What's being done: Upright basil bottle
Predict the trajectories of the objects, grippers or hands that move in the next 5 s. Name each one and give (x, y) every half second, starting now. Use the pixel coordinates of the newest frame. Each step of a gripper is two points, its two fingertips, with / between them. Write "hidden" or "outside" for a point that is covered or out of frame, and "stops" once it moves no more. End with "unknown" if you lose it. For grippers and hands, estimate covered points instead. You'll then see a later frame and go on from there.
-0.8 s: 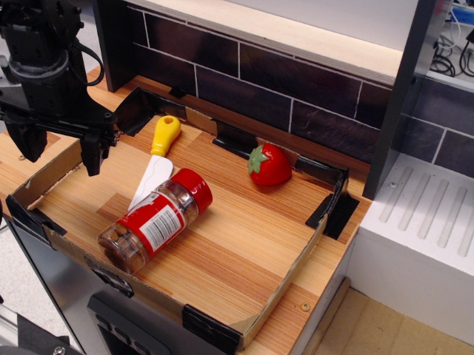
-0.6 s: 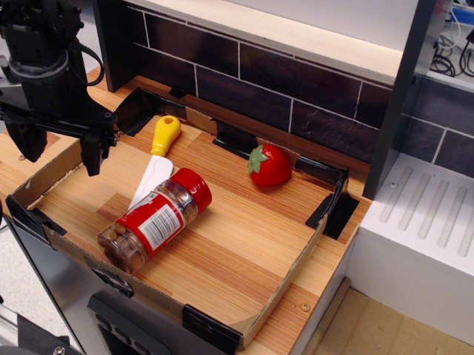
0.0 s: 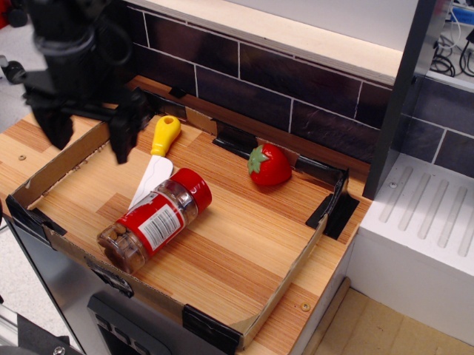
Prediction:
red-capped basil bottle: (156, 220) (155, 220) (154, 219) (152, 218) (152, 218) (151, 219) (154, 219) (165, 202) (183, 184) (196, 172) (200, 167)
black robot gripper: (61, 147)/(122, 162) (131, 130)/(187, 144) (148, 144)/(198, 165) (165, 158)/(210, 187) (167, 171)/(210, 201) (164, 185)/(207, 213) (165, 186)/(208, 214) (168, 160)/(215, 187) (172, 140)/(222, 166) (176, 130)/(226, 154) (174, 124)/(230, 146)

